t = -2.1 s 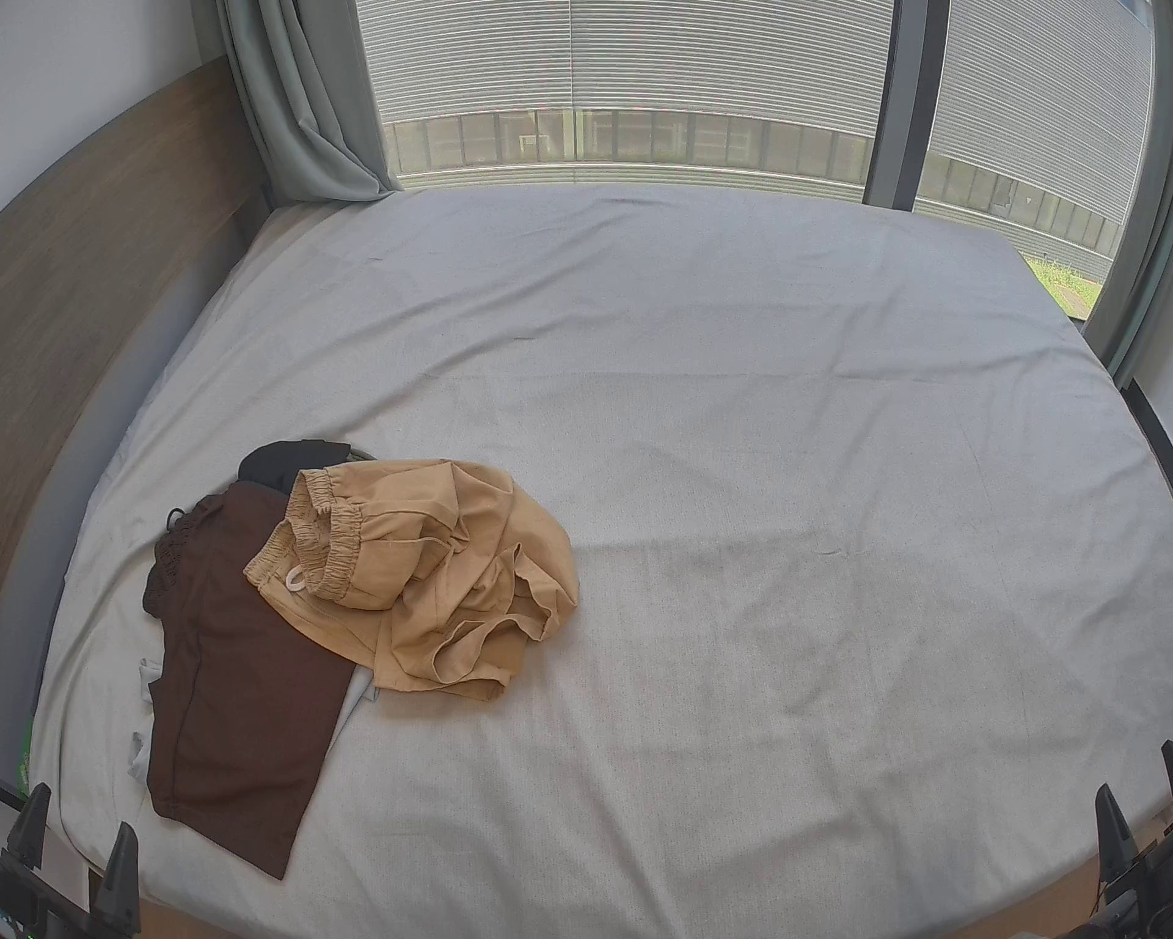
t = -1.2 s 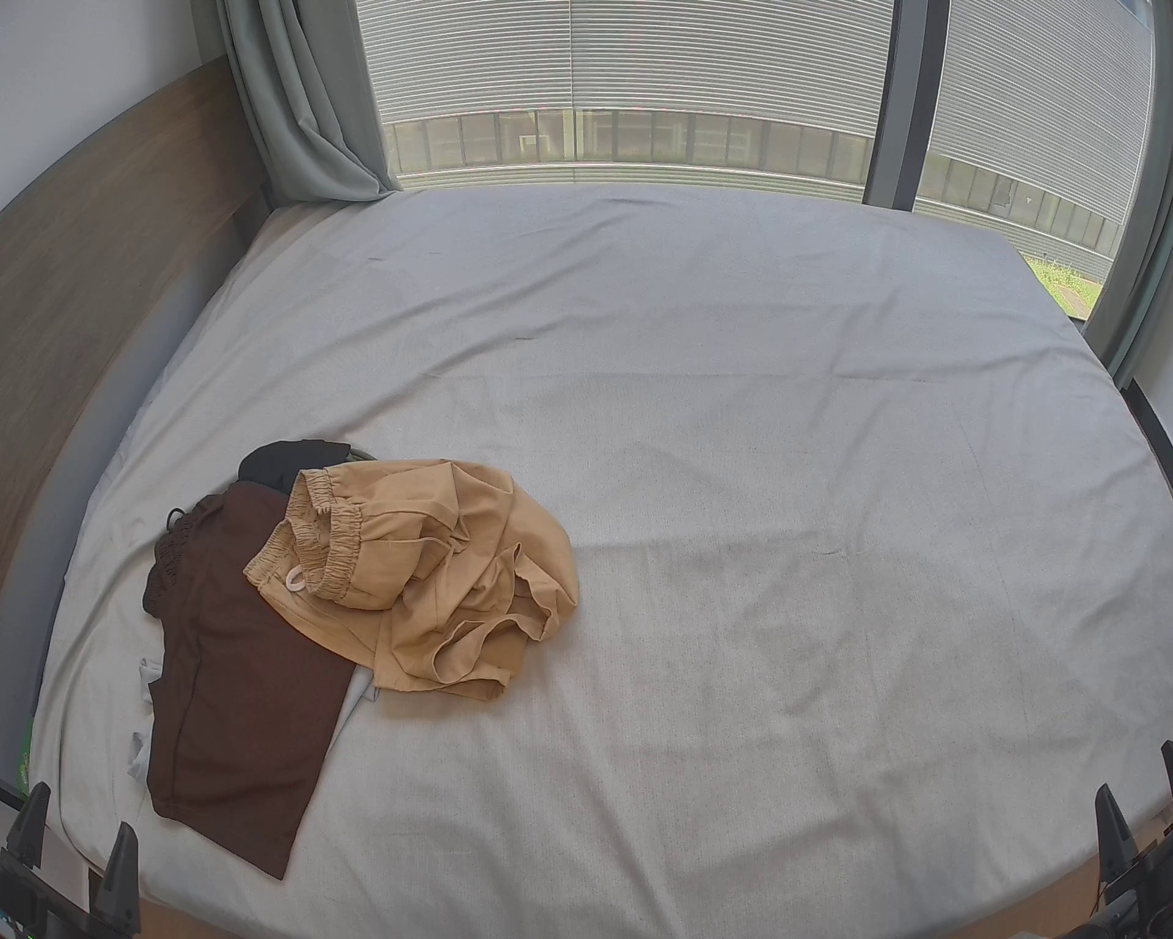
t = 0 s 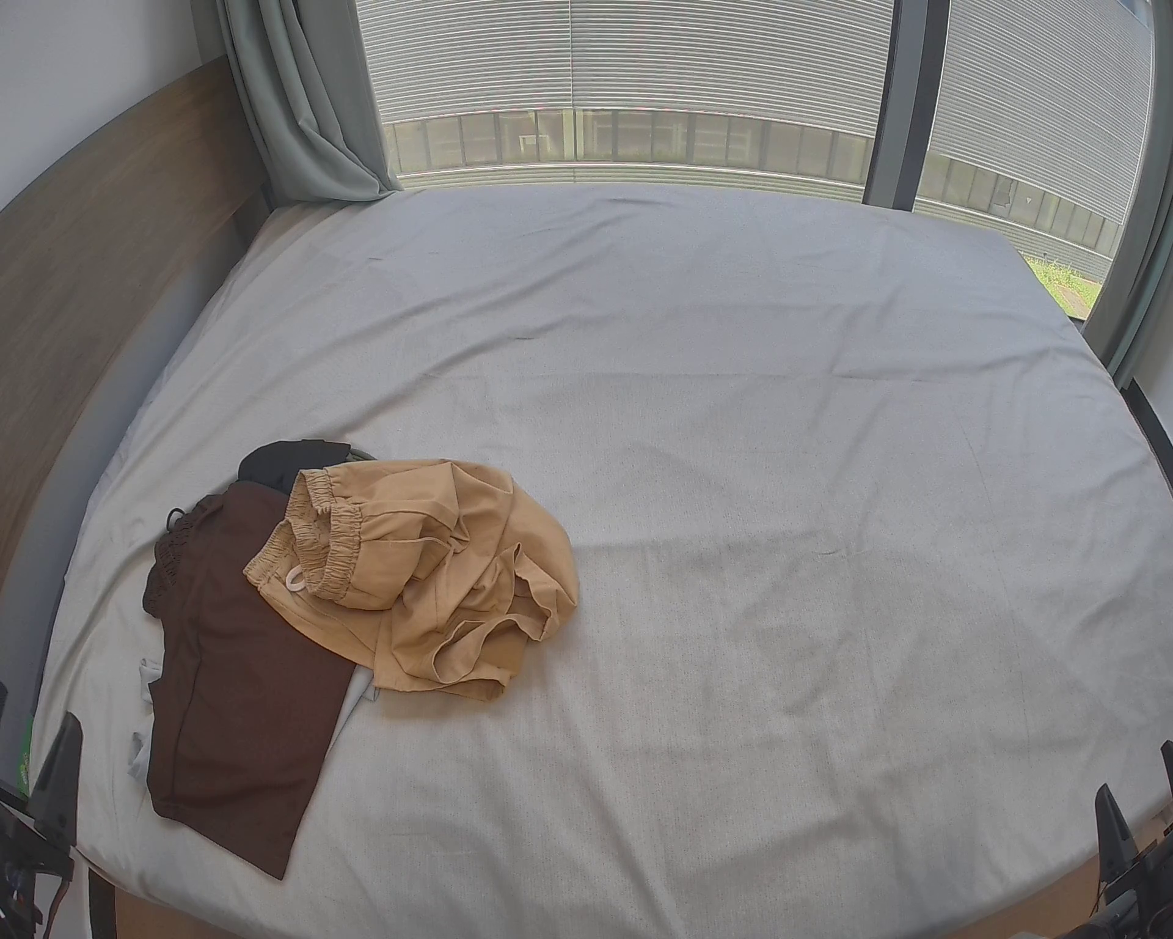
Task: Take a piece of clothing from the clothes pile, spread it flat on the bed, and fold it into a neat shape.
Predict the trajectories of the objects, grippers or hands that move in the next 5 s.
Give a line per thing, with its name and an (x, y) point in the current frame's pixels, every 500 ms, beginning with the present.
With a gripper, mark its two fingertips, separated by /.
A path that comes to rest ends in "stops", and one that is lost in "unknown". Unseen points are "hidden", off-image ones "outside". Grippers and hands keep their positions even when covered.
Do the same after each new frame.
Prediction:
robot's left gripper: (7, 687)/(75, 719) (72, 707)/(137, 741) (131, 689)/(190, 716) (178, 623)/(239, 630) (214, 607)/(268, 608) (232, 575)/(280, 571) (250, 555)/(298, 544) (267, 546)/(316, 532) (287, 538)/(335, 523) (315, 533)/(363, 517) (350, 527)/(401, 515)

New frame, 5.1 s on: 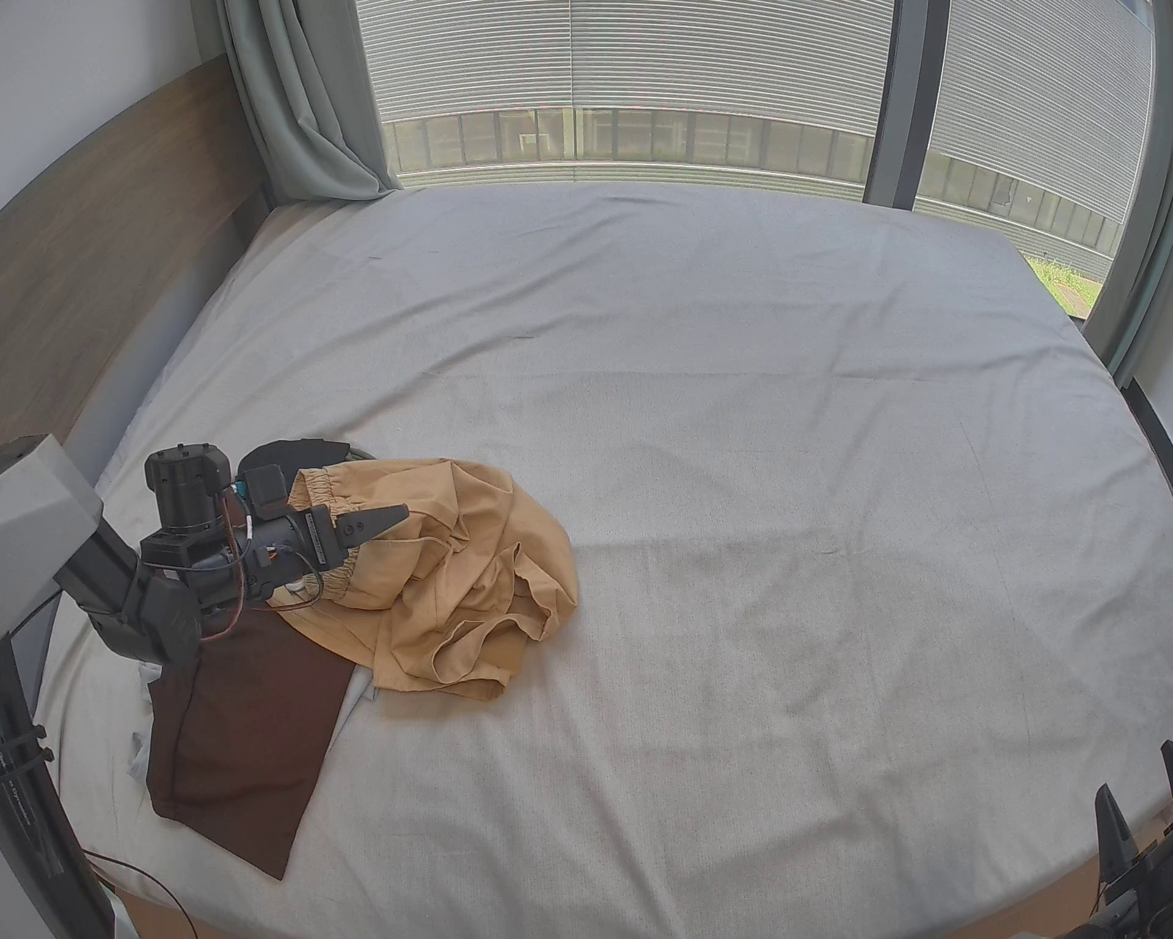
tan drawstring shorts: (423, 574) (423, 574) (423, 572) (425, 571) (427, 570) (430, 568) (434, 565) (440, 562) (453, 559) (480, 559) (545, 568)
robot's left gripper: (356, 527)/(408, 515) (370, 526)/(413, 517) (387, 531)/(390, 531) (382, 499)/(385, 498) (372, 509)/(375, 508) (360, 491)/(363, 489) (366, 465)/(368, 461) (385, 447)/(386, 443) (413, 421)/(415, 416) (493, 407)/(495, 401) (625, 369)/(628, 362)

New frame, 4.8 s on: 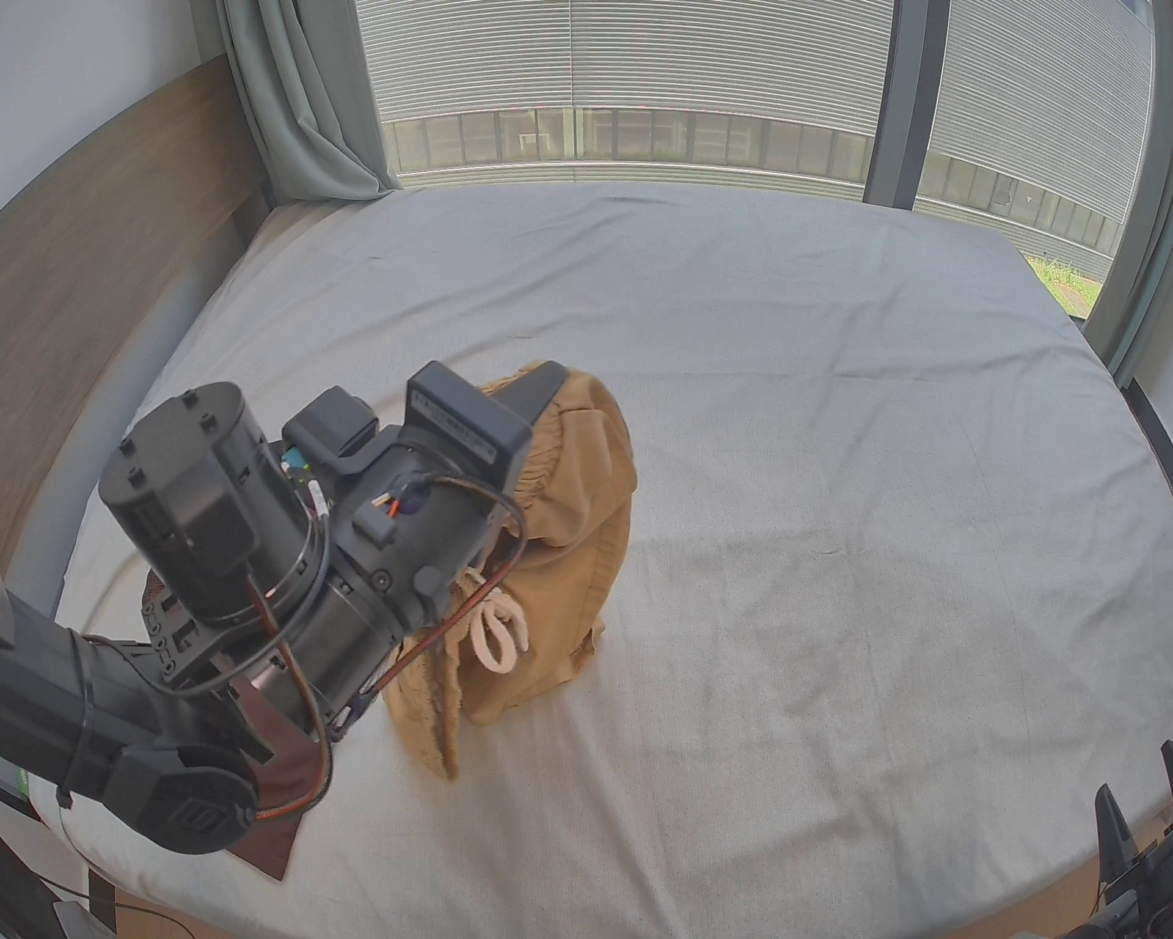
tan drawstring shorts: (508, 561) (600, 578) (695, 590) (795, 587) (758, 602) (701, 628) (675, 650) (658, 659) (637, 663) (619, 666) (619, 666)
robot's left gripper: (560, 381)/(563, 375) (718, 388)/(722, 382) (864, 415)/(868, 409) (947, 266)/(949, 257) (757, 373)/(759, 366) (666, 443)/(669, 438) (609, 540)/(613, 537) (494, 548)/(498, 546) (440, 552)/(443, 550) (413, 557)/(416, 555) (413, 556)/(416, 554)

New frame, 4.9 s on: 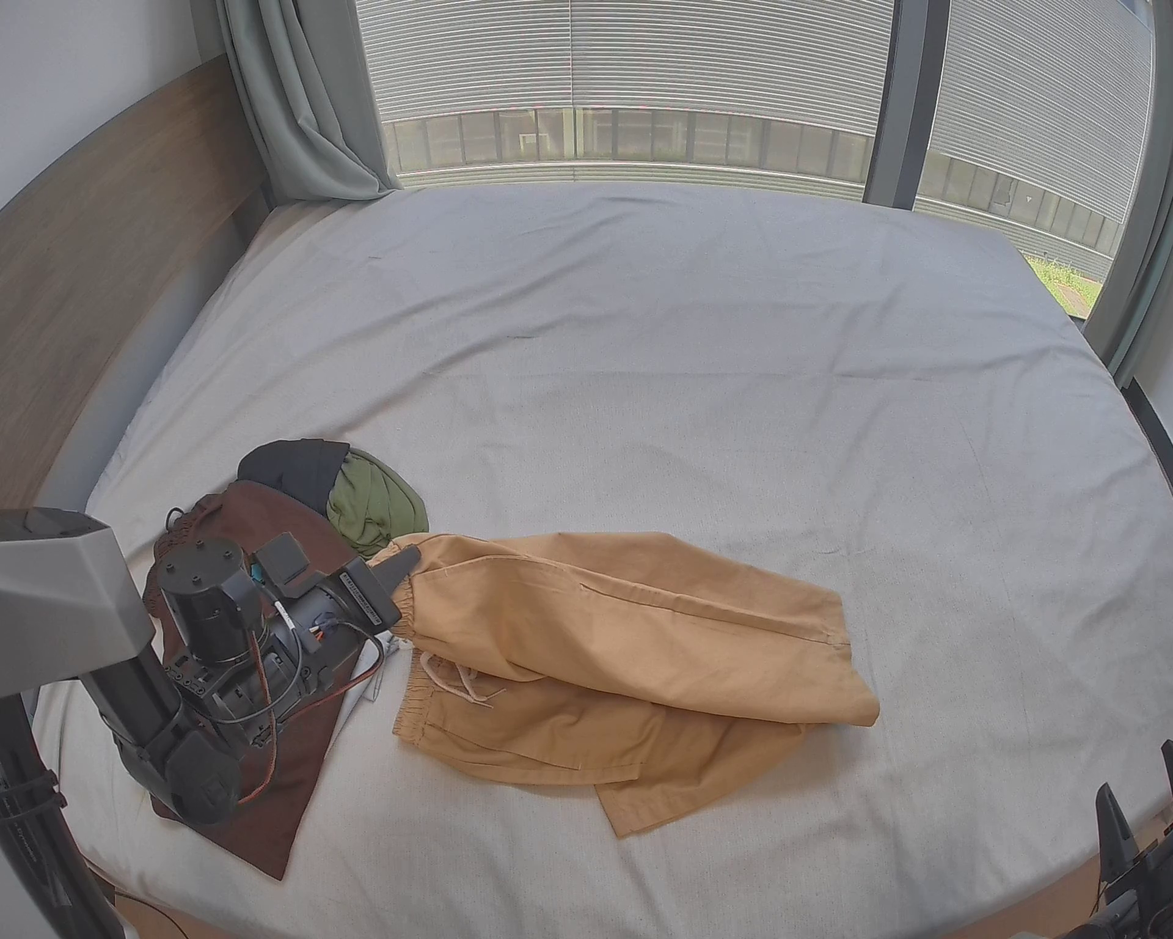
robot's left gripper: (413, 556)/(416, 554) (413, 556)/(416, 554) (415, 554)/(418, 552) (411, 549)/(415, 547) (406, 558)/(410, 556) (398, 548)/(402, 547) (391, 569)/(394, 568) (386, 581)/(390, 580) stops
robot's right gripper: (1105, 785)/(1166, 743) (1163, 722)/outside (1108, 689)/(1165, 651) (1050, 630)/(1103, 593) (989, 629)/(1033, 603) (938, 615)/(963, 608) (899, 613)/(931, 610) (863, 620)/(899, 622) (842, 636)/(879, 641) (819, 632)/(858, 640) (793, 628)/(830, 639)

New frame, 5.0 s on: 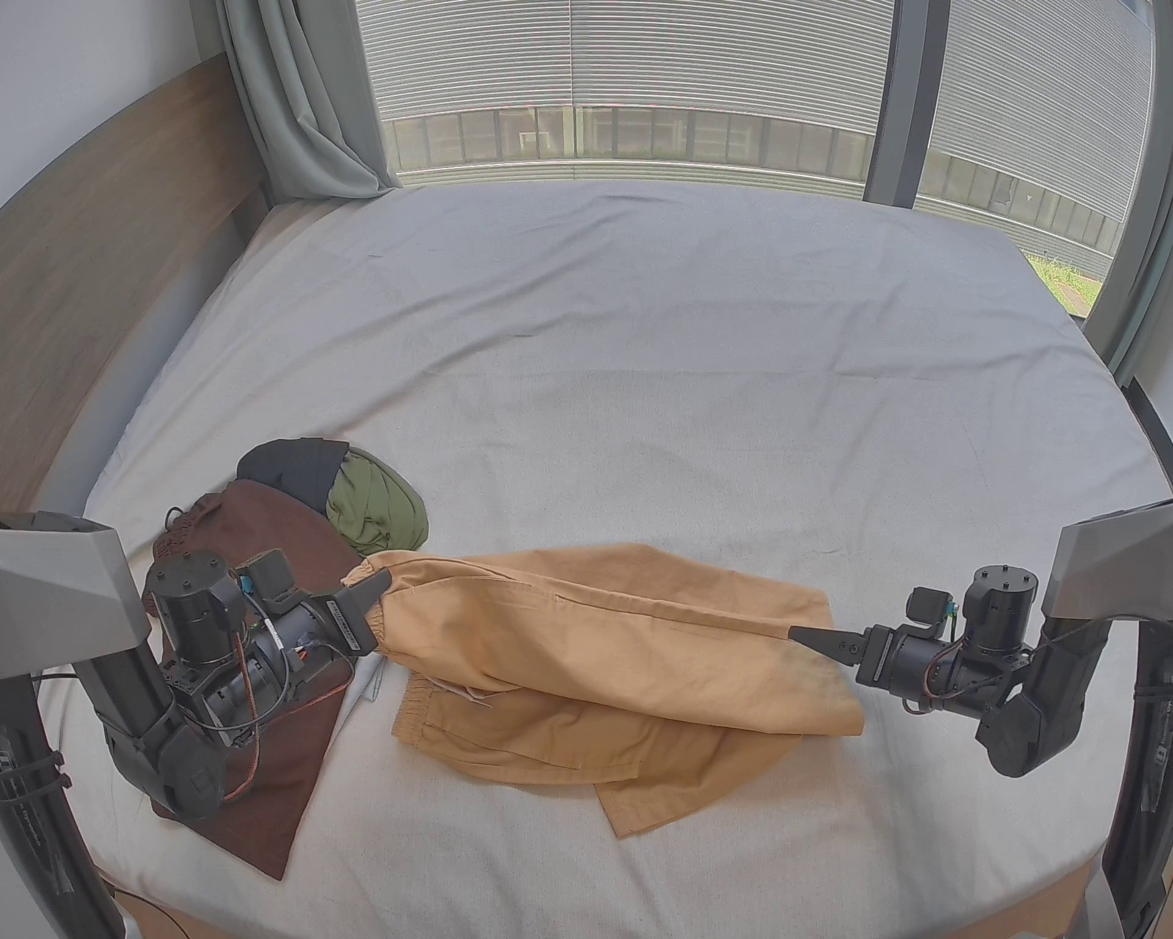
robot's right gripper: (793, 628)/(830, 639) (786, 638)/(819, 647) (792, 636)/(821, 645) (815, 644)/(816, 645) (838, 646)/(839, 647) (834, 654)/(837, 655) (806, 656)/(828, 662) (773, 661)/(797, 664) (775, 641)/(797, 641) (772, 633)/(795, 634) (785, 624)/(787, 624)

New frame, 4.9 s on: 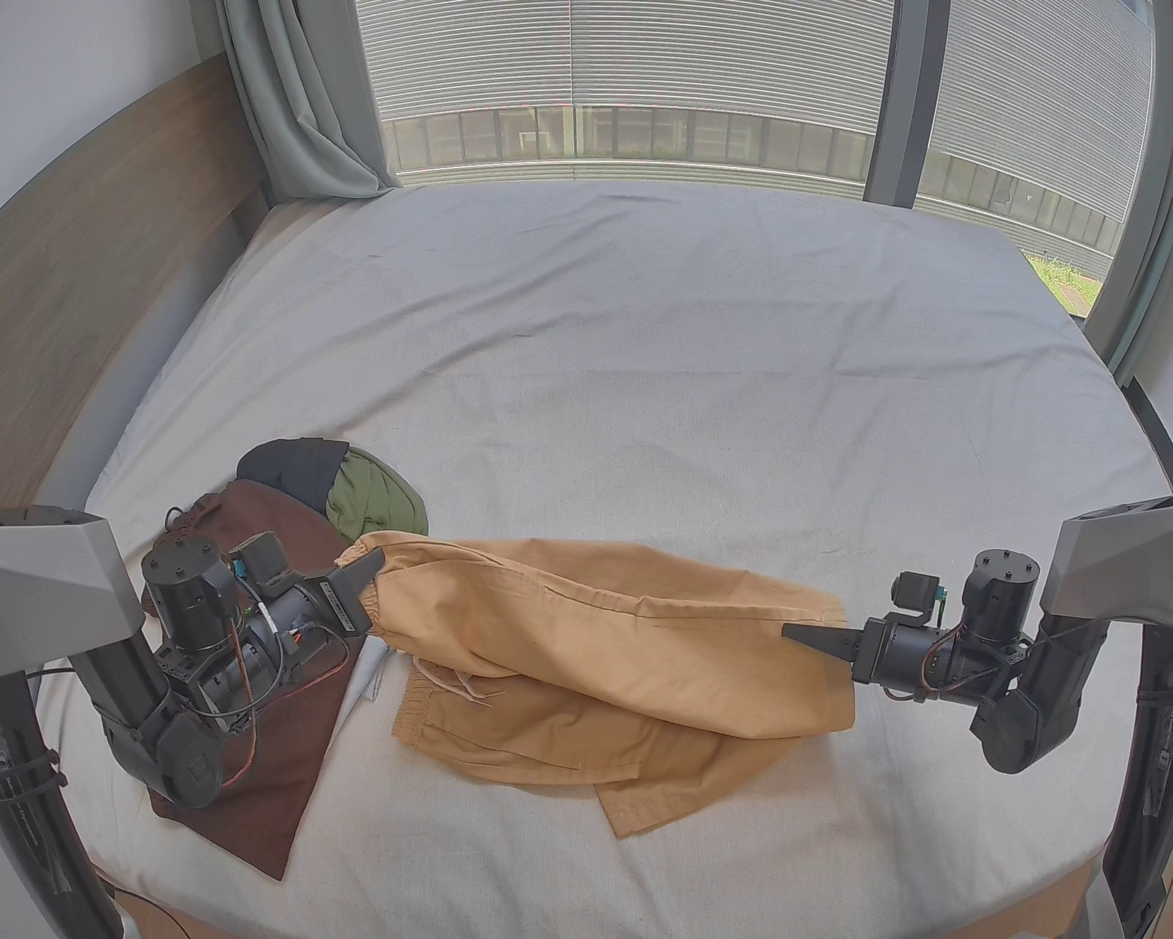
tan drawstring shorts: (605, 664) (603, 657) (599, 642) (597, 631) (595, 620) (594, 613) (594, 607) (596, 602) (599, 596) stops
robot's left gripper: (378, 557)/(382, 556) (379, 534)/(383, 533) (379, 503)/(382, 503) (368, 480)/(372, 479) (350, 460)/(353, 459) (329, 461)/(331, 461) stops
robot's right gripper: (785, 625)/(786, 625) (789, 608)/(789, 608) (786, 586)/(787, 585) (808, 550)/(809, 550) (825, 507)/(826, 507) (842, 477)/(842, 477) (860, 460)/(861, 460) (867, 455)/(868, 455) (882, 449)/(883, 449) (882, 455)/(883, 455) (875, 446)/(876, 446)

